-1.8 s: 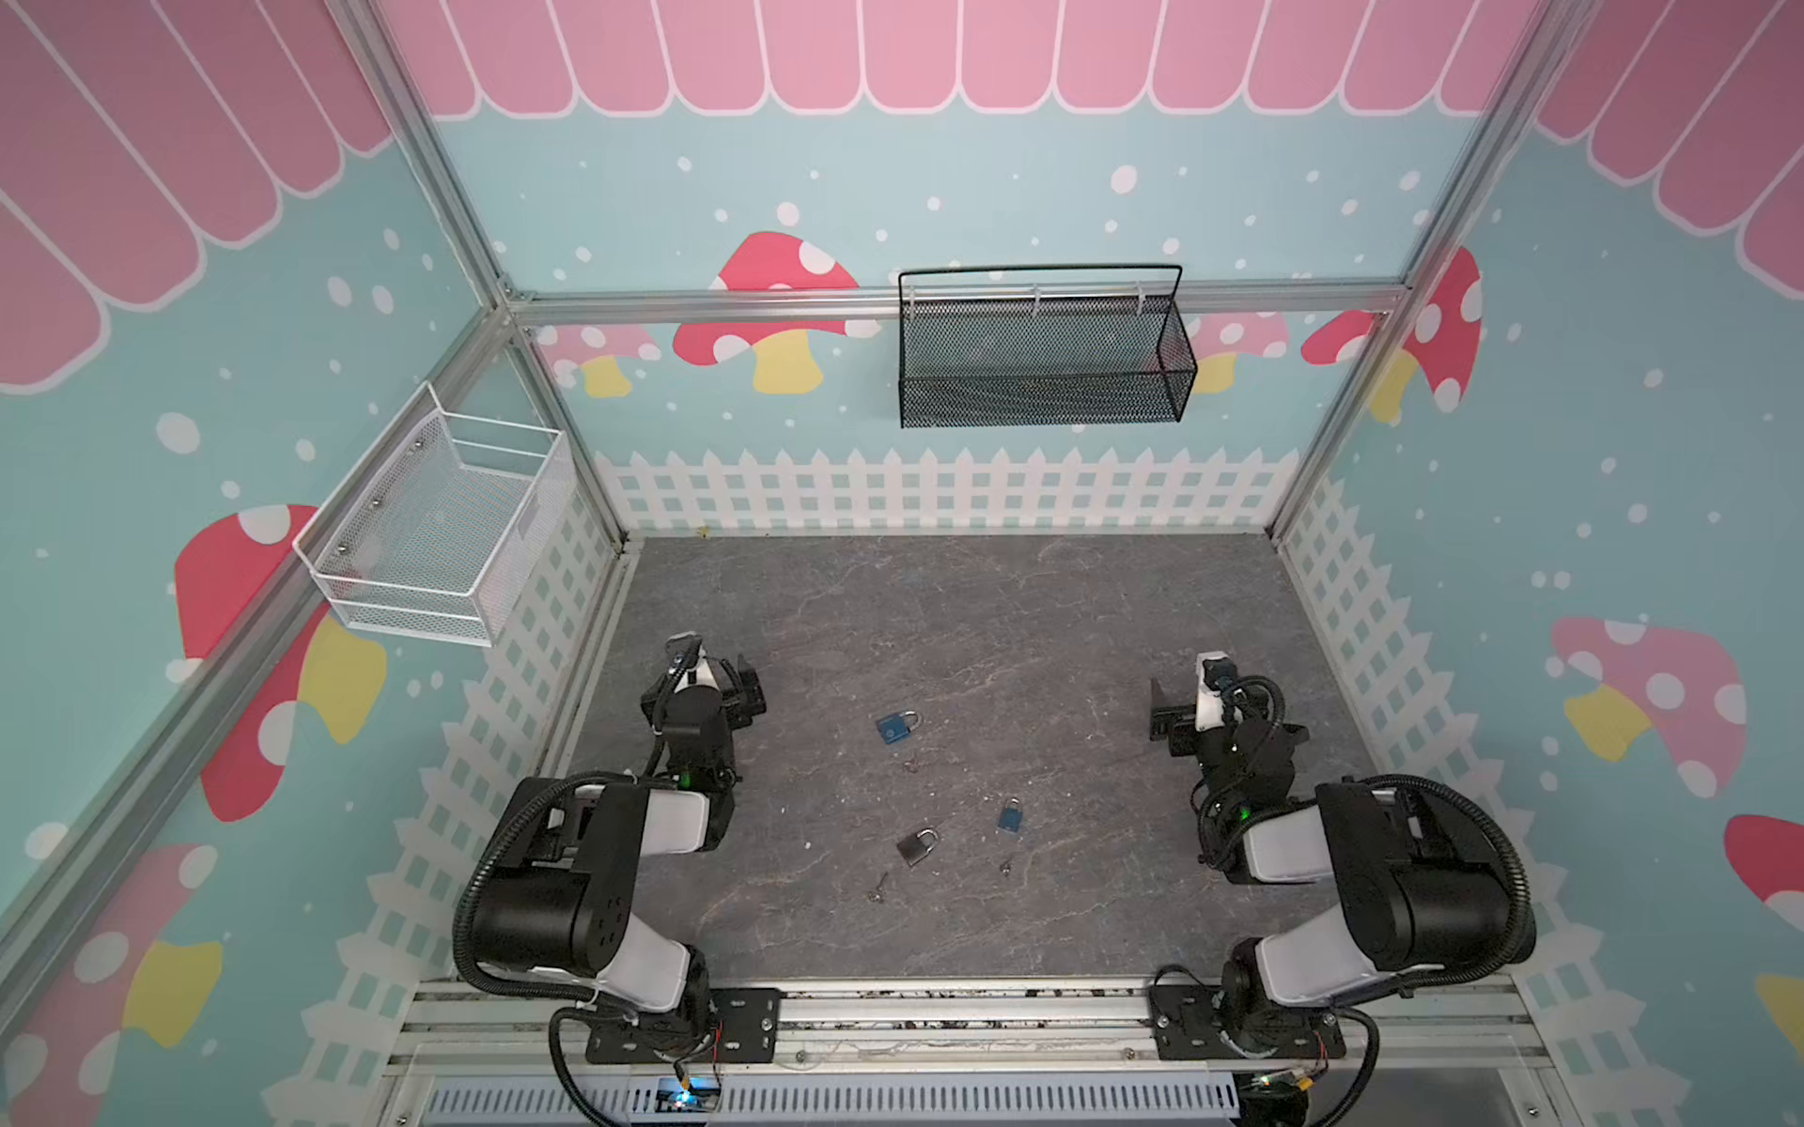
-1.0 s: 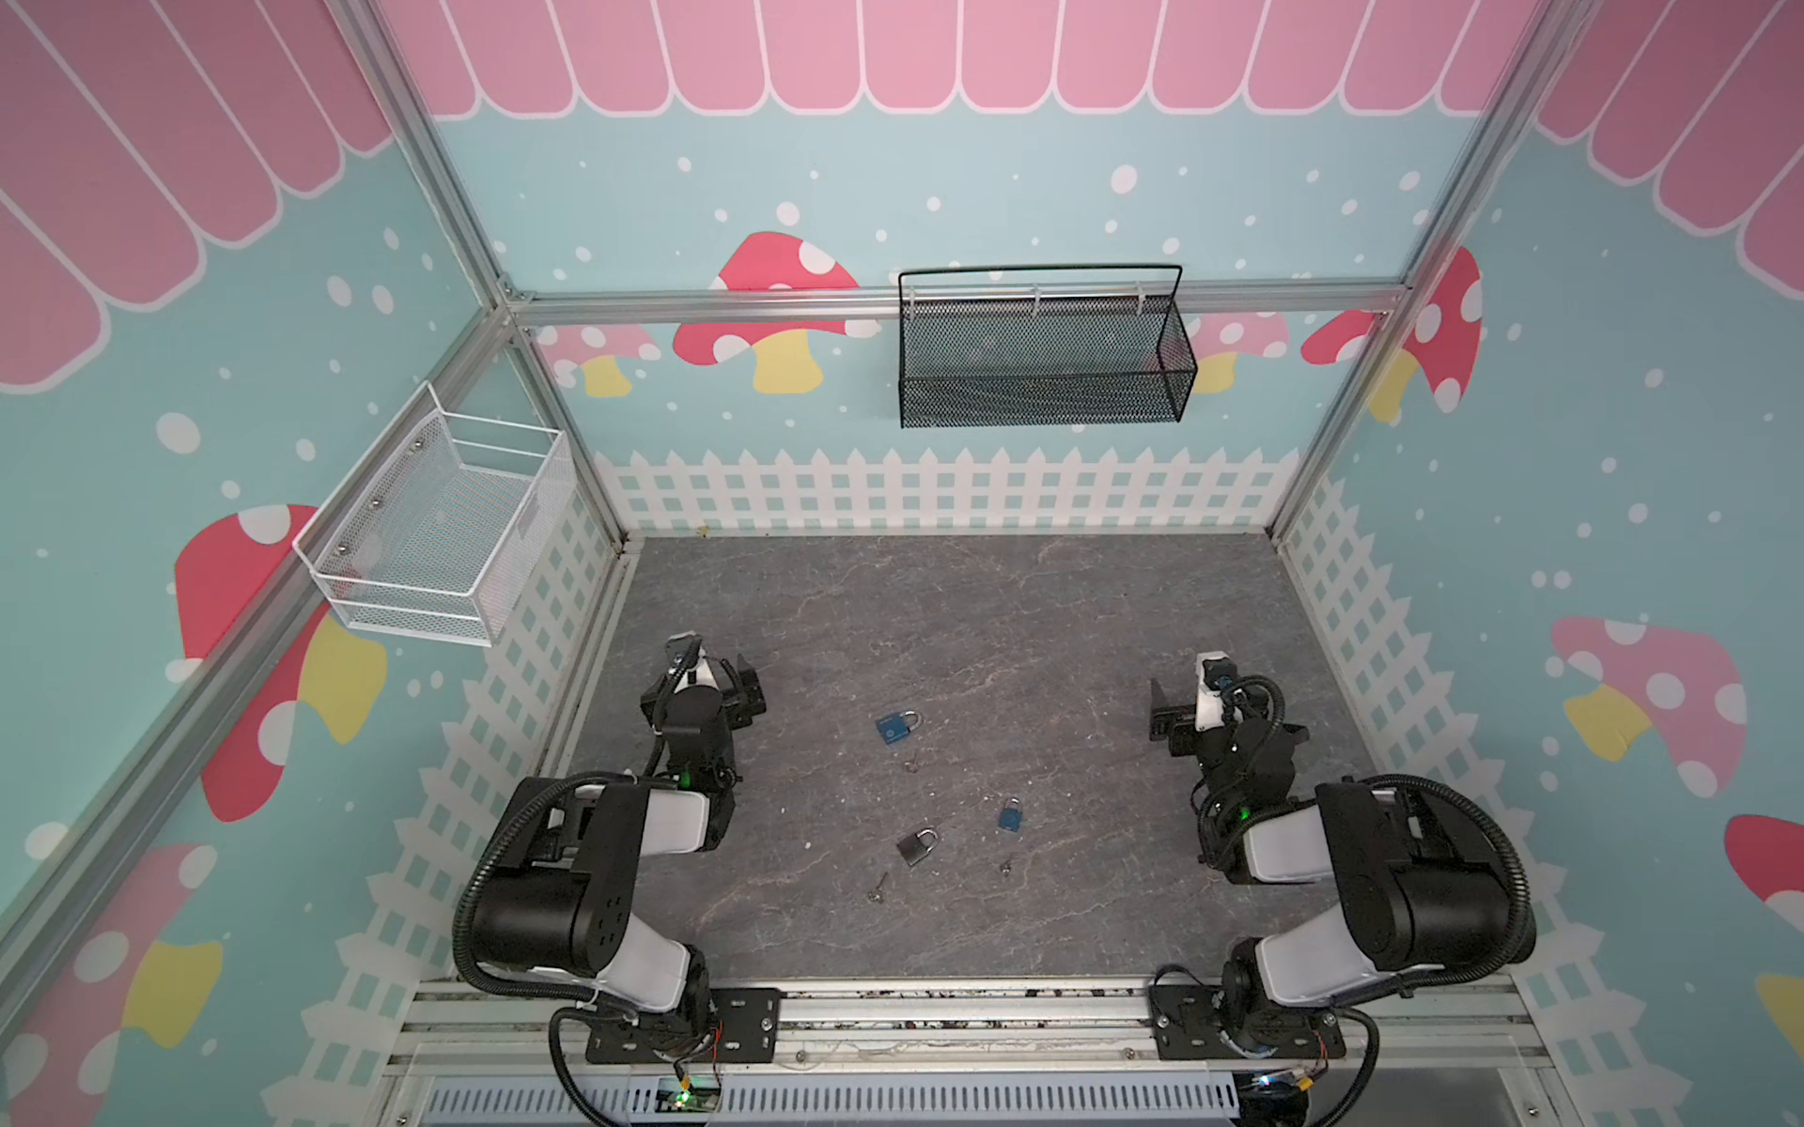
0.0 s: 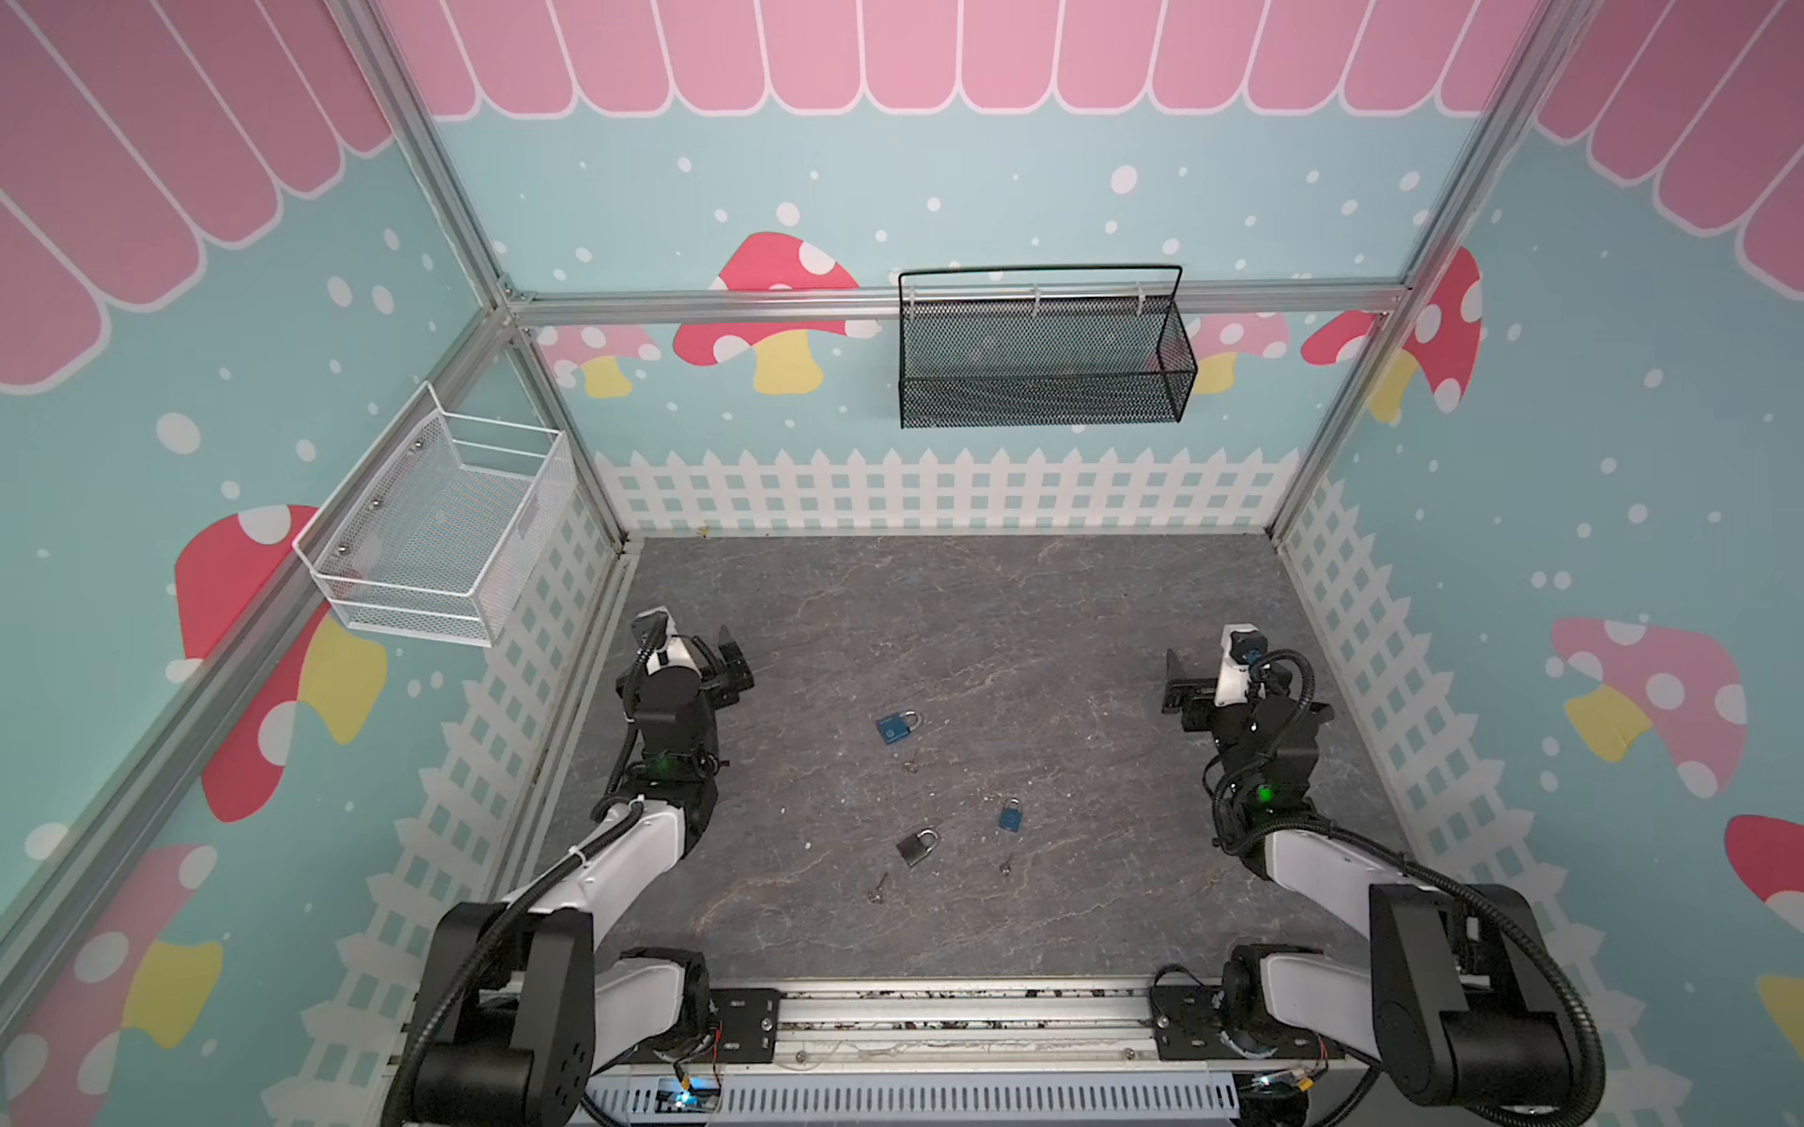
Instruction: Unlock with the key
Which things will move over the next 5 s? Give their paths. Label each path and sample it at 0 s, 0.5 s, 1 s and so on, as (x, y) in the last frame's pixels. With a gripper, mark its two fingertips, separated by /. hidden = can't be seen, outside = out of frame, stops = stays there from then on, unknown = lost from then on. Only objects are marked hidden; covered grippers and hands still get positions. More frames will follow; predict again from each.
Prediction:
robot's left gripper: (652, 653)/(723, 630) (666, 656)/(723, 618) (746, 670)/(800, 638) (838, 720)/(896, 700) (859, 762)/(917, 741) (850, 782)/(908, 758) (846, 786)/(905, 762) (844, 791)/(904, 767) (844, 794)/(904, 769) (848, 796)/(904, 765) (872, 766)/(896, 717)
robot's right gripper: (1171, 652)/(1246, 650) (1178, 662)/(1240, 687) (1139, 658)/(1196, 680) (1051, 736)/(1111, 741) (1009, 837)/(1057, 834) (997, 874)/(1028, 867) (997, 864)/(1014, 859) (1000, 868)/(1011, 865) (1002, 870)/(1009, 867) (1003, 846)/(1005, 845) (975, 767)/(976, 766)

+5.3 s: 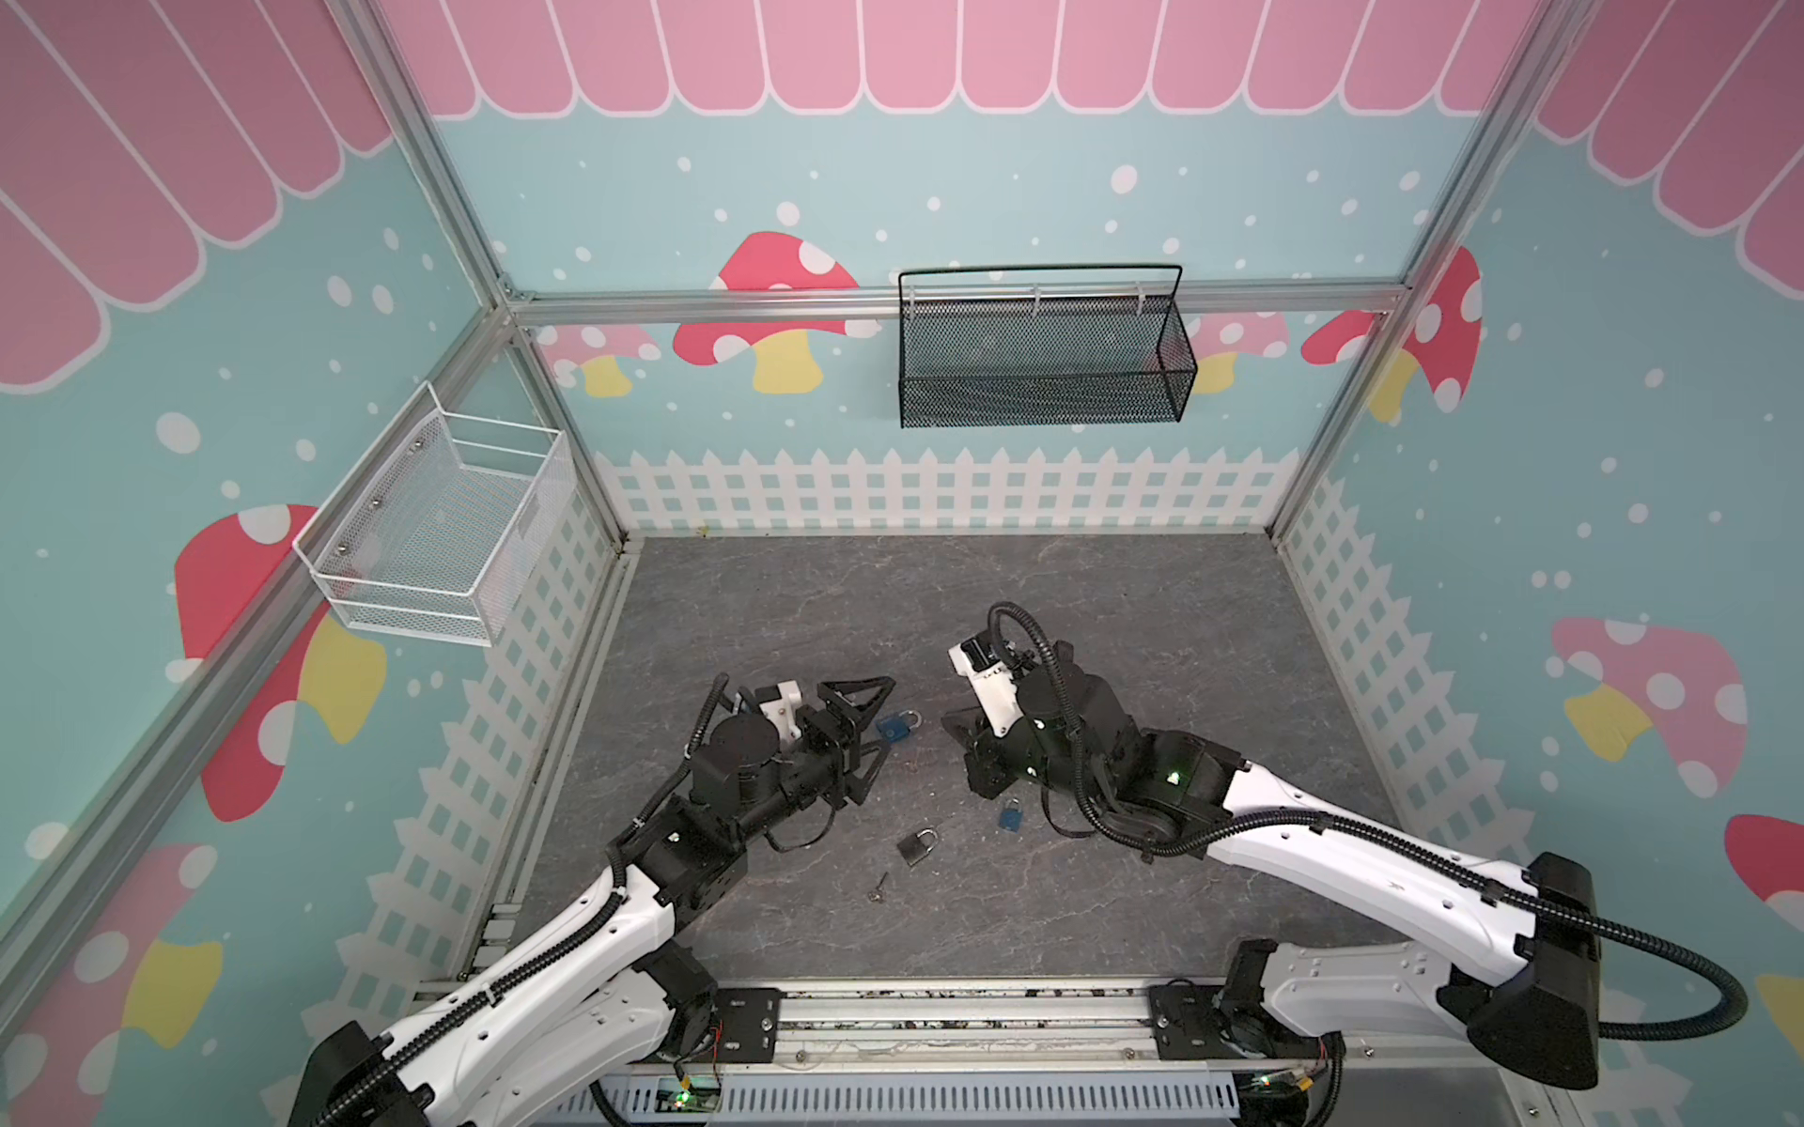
small silver key: (942, 718) (899, 696) (894, 702) (896, 696) (898, 696) (898, 696) (904, 677) (919, 646) (933, 640) stops
robot's left gripper: (890, 740)/(892, 685) (917, 716)/(905, 660) (908, 694)/(894, 656) (903, 686)/(897, 669) (900, 683)/(899, 680) (898, 682)/(898, 682) (885, 629)/(885, 629) (924, 610)/(924, 610) (940, 611)/(940, 611) stops
robot's right gripper: (945, 721)/(947, 720) (901, 698)/(903, 697) (899, 708)/(900, 707) (902, 702)/(904, 701) (903, 699)/(905, 698) (903, 701)/(909, 696) (950, 662)/(968, 650) (931, 663)/(936, 661) (932, 648)/(934, 647) stops

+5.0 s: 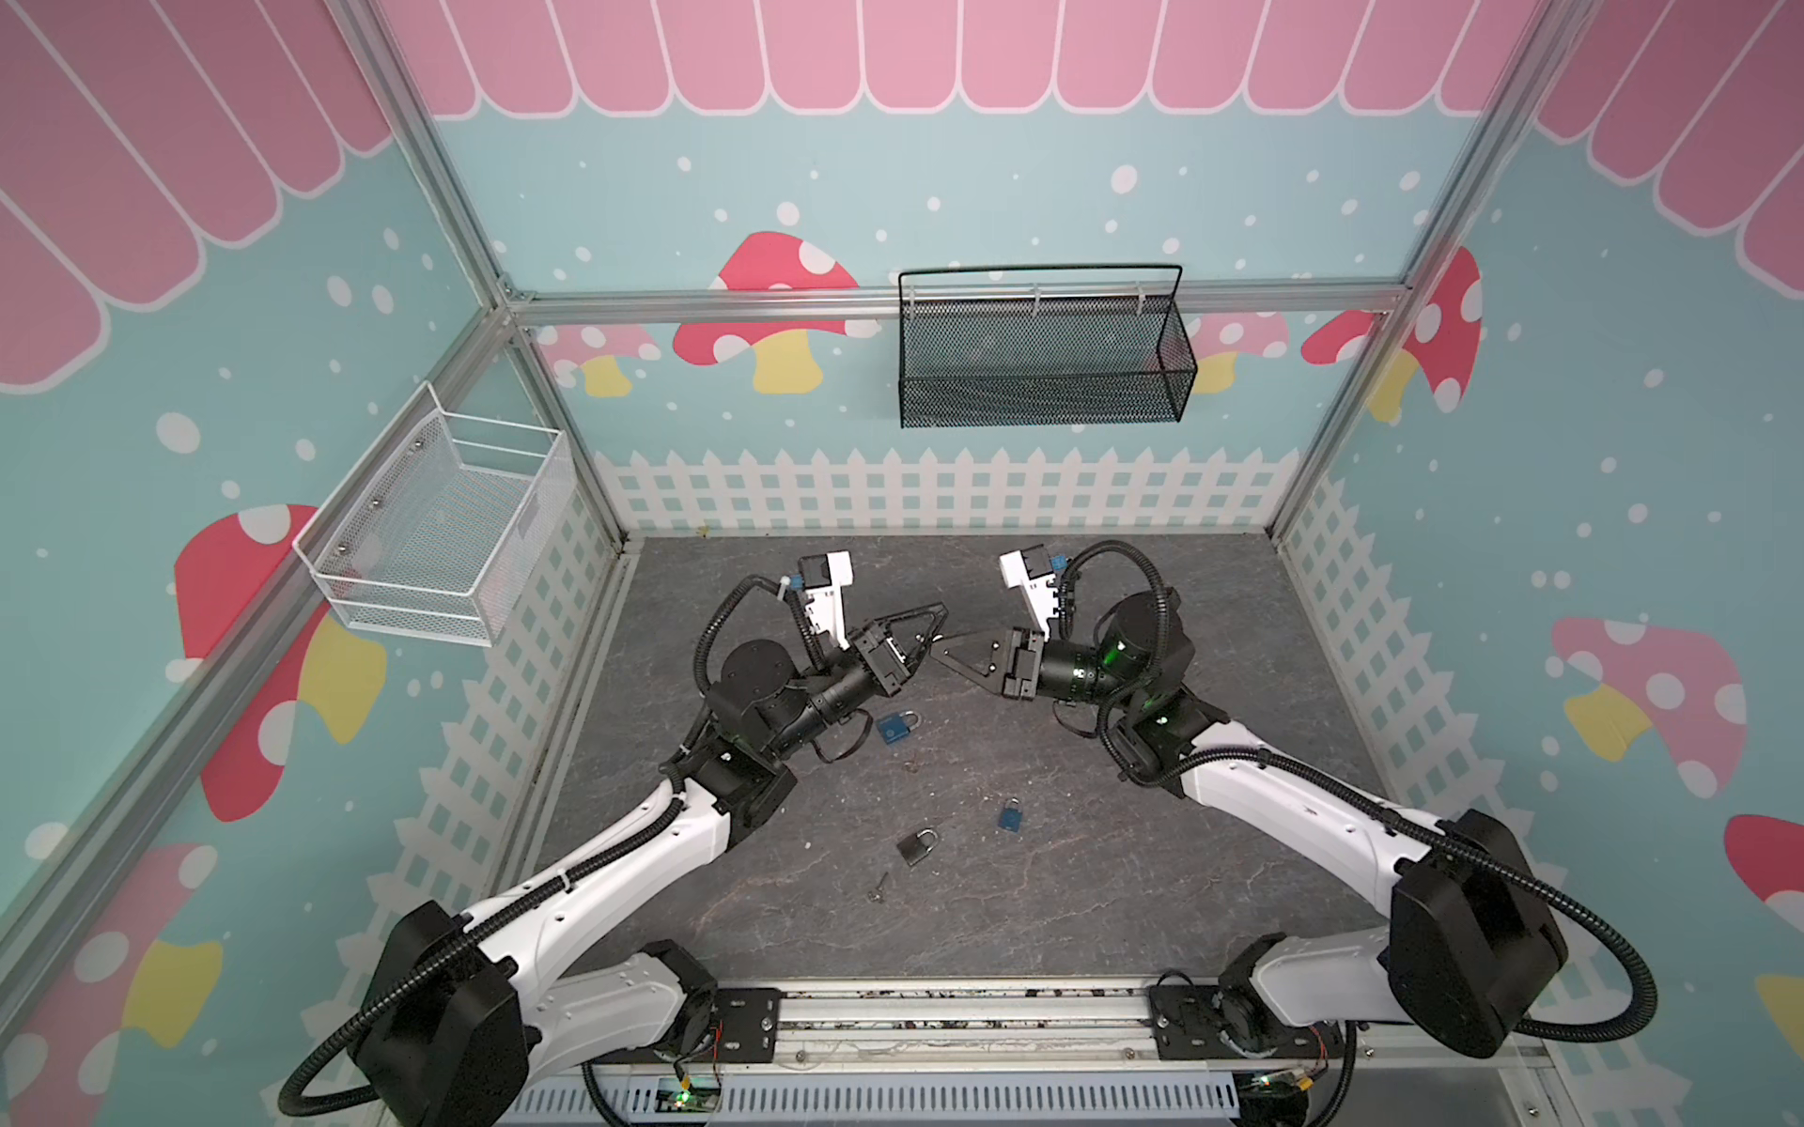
small silver key: (939, 640) (953, 654) (1005, 704) (1058, 770) (1077, 805) (1084, 810) (1085, 811) (1085, 810) (1074, 783) (1029, 753) (1029, 732)
robot's left gripper: (946, 611)/(946, 611) (937, 609)/(951, 605) (918, 663)/(948, 653) (955, 771)/(1000, 769) (990, 803)/(1036, 813) (990, 812)/(1023, 822) (997, 815)/(1019, 823) (1001, 817)/(1012, 820) (986, 751)/(998, 748) (991, 724)/(999, 715) (992, 720)/(998, 710)
robot's right gripper: (932, 647)/(932, 647) (941, 656)/(941, 656) (1007, 703)/(1007, 703) (1062, 787)/(1063, 788) (1076, 817)/(1077, 817) (1080, 818)/(1081, 818) (1081, 817)/(1082, 817) (1081, 817)/(1082, 817) (1076, 785)/(1077, 785) (1029, 762)/(1030, 761) (1026, 737)/(1027, 737)

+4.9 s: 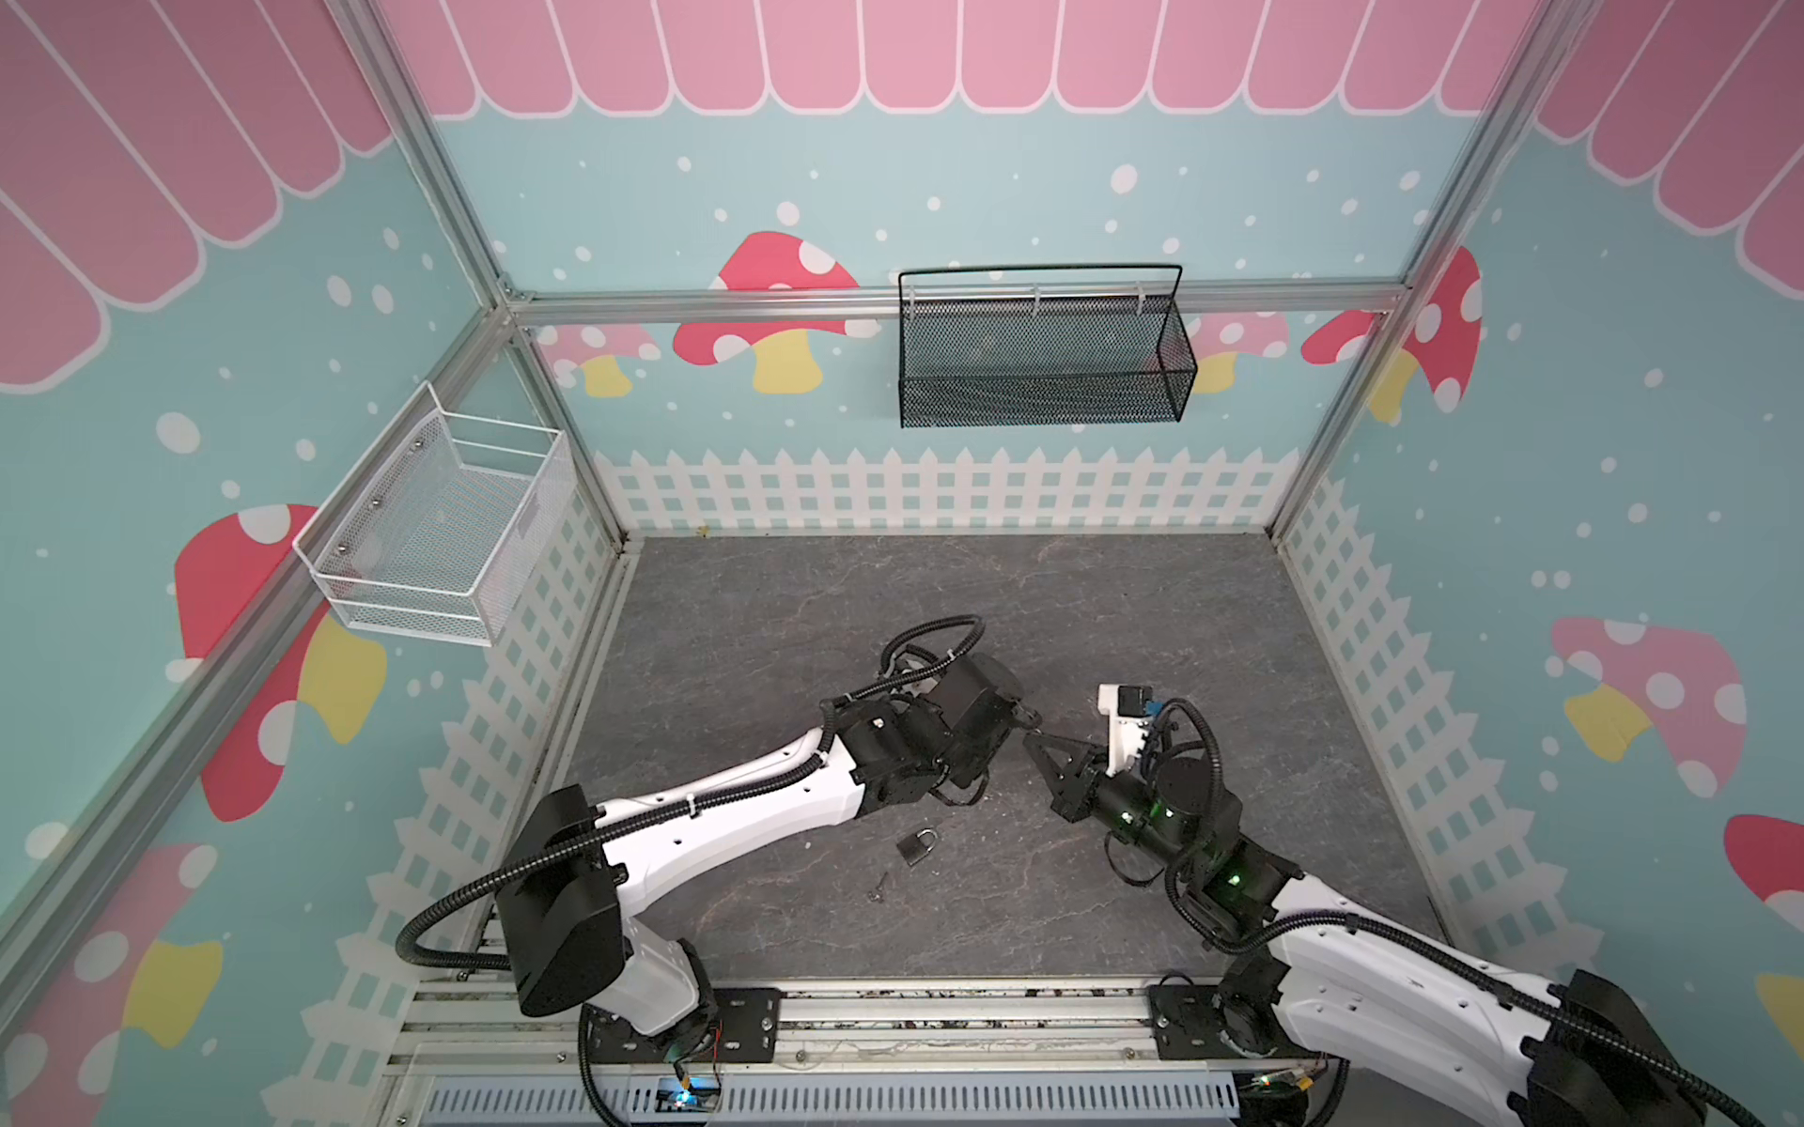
small silver key: (1032, 733) (1020, 730) (1012, 724) (1015, 724) (1012, 721) (1010, 717) (1005, 710) (998, 706) (996, 700) (999, 693) (1001, 682)
robot's left gripper: (995, 720)/(1001, 710) (994, 712)/(1000, 702) (999, 714)/(1004, 703) (998, 714)/(1003, 703) (998, 712)/(1003, 701) (998, 708)/(1002, 697) (992, 698)/(997, 688) (991, 702)/(996, 691) (997, 699)/(1003, 689) (993, 699)/(998, 689) (994, 681)/(998, 671)
robot's right gripper: (1027, 739)/(1028, 739) (1017, 737)/(1018, 737) (1015, 729)/(1017, 729) (1021, 729)/(1022, 729) (1017, 726)/(1018, 725) (1013, 722)/(1014, 722) (1004, 710)/(1005, 710) (1001, 713)/(1002, 713) (1001, 705)/(1003, 705) (996, 706)/(997, 706) (994, 687)/(995, 687)

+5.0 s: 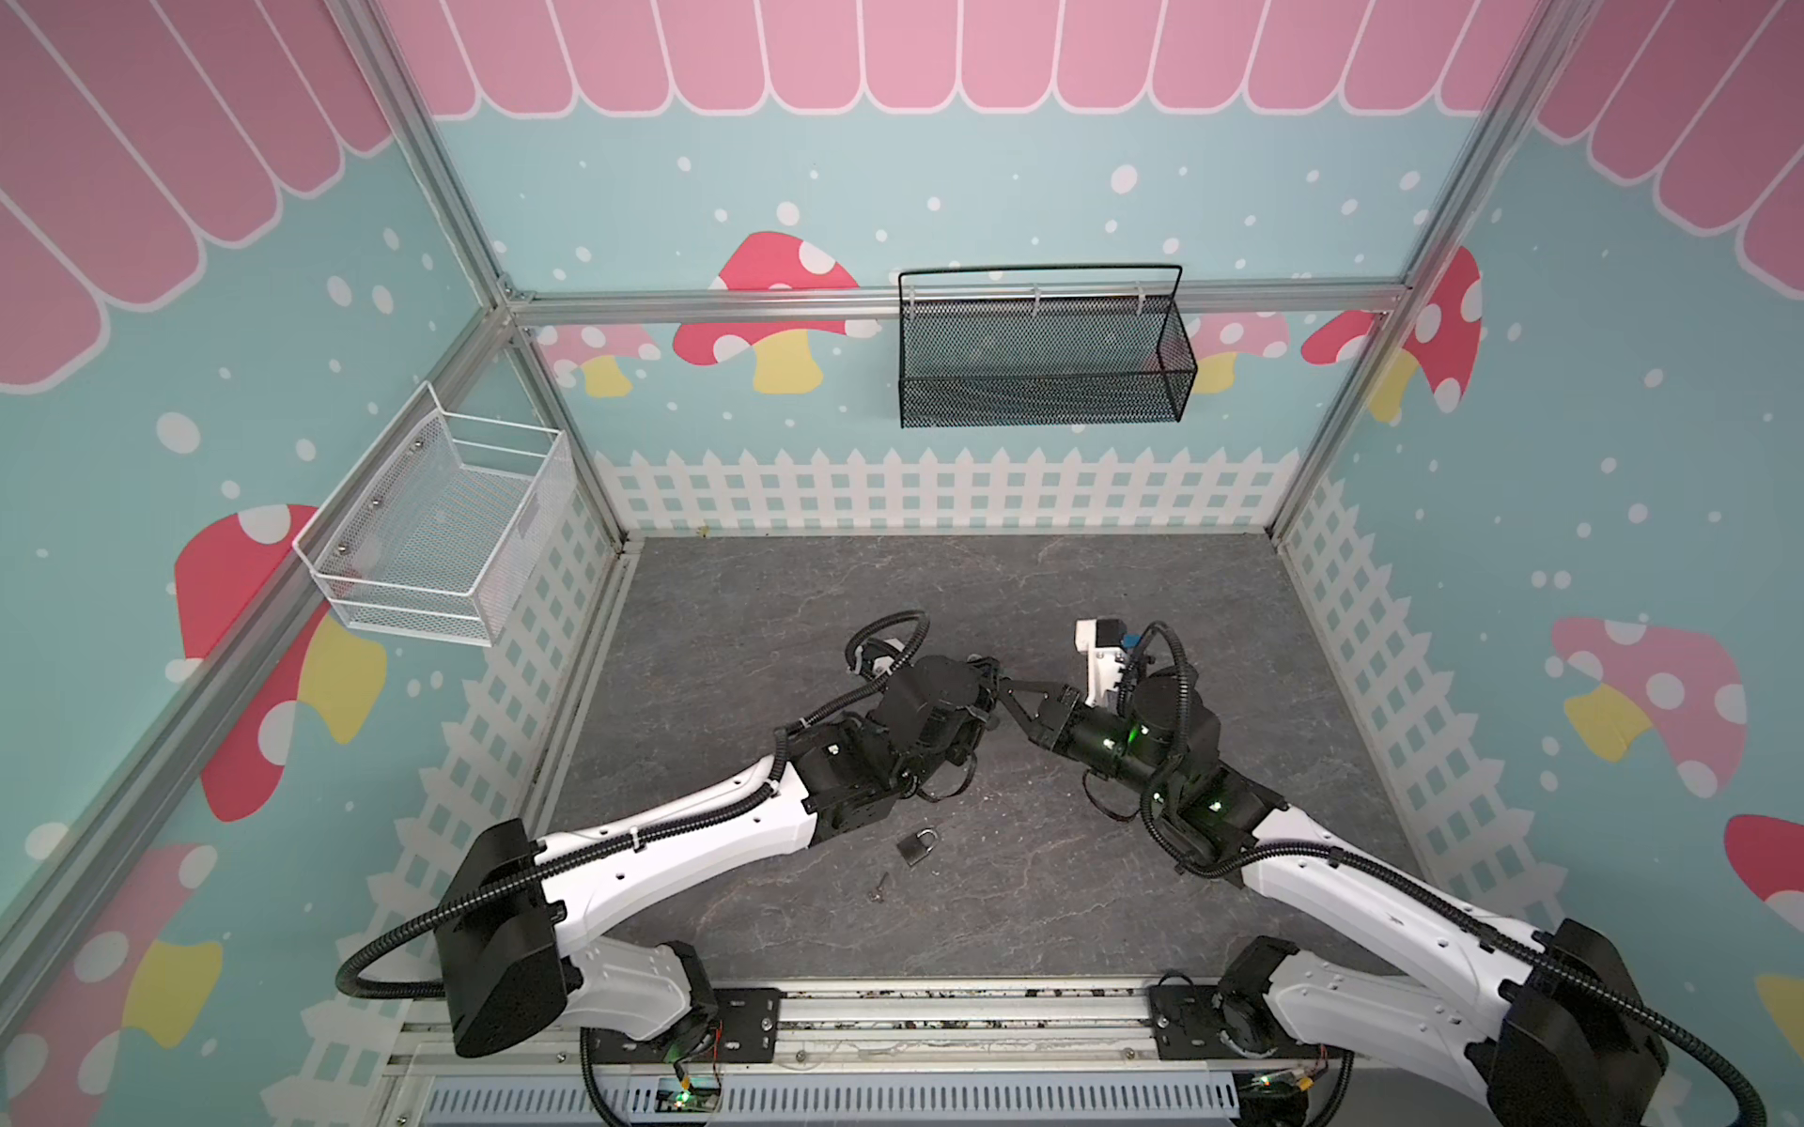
small blue padlock: (989, 673) (989, 668) (994, 666) (991, 679) (939, 679) (946, 679) (967, 687) (976, 690) stops
robot's left gripper: (994, 681)/(998, 671) (997, 675)/(1000, 664) (1003, 672)/(1006, 662) (1005, 683)/(1010, 673) (937, 690)/(947, 684) (944, 706)/(955, 711) (972, 698)/(982, 705) stops
robot's right gripper: (994, 687)/(995, 687) (999, 680)/(999, 681) (1005, 678)/(1005, 679) (1011, 693)/(1019, 698) (1018, 684)/(1046, 677) (995, 688)/(1043, 670) (975, 674)/(1029, 651) (970, 671)/(1026, 644) (972, 675)/(1028, 644) (980, 666)/(1038, 635) (998, 665)/(1055, 633)

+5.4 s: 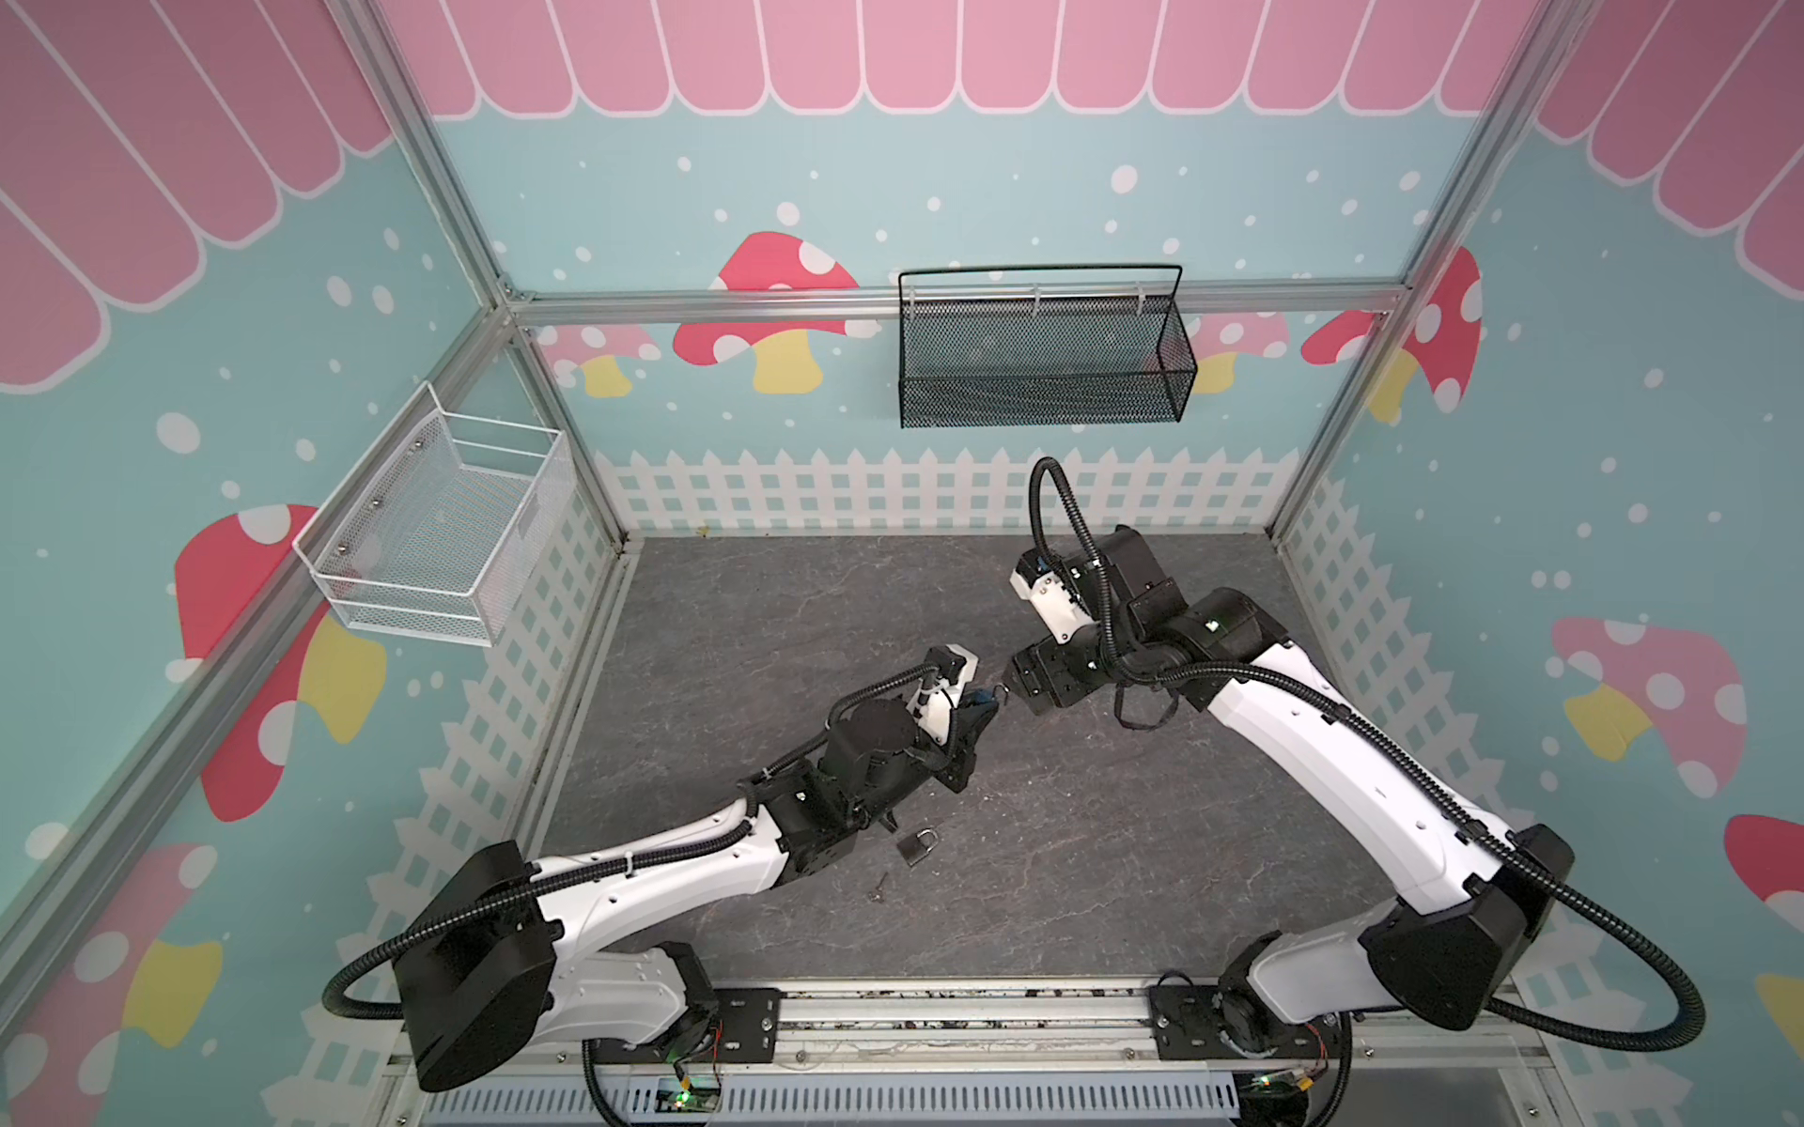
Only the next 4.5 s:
small blue padlock: (987, 693) (995, 676) hidden hidden hidden hidden (1012, 733) stops
robot's left gripper: (983, 698)/(993, 705) (997, 667)/(1008, 672) (1029, 702)/(1040, 702) (1011, 724)/(1022, 723) (1010, 733)/(1020, 733) (1002, 734)/(1024, 732) (986, 708)/(1014, 703) (887, 704)/(915, 694) (780, 727)/(807, 712) (742, 761)/(767, 743)
robot's right gripper: (1008, 679)/(1064, 646) (1063, 666)/(1128, 646) (1098, 697)/(1161, 699) (1121, 706)/(1180, 718) (1120, 702)/(1178, 715) (1118, 702)/(1174, 714) (1111, 695)/(1165, 706) (1022, 734)/(1075, 730) (910, 827)/(964, 806) (861, 890)/(906, 866)

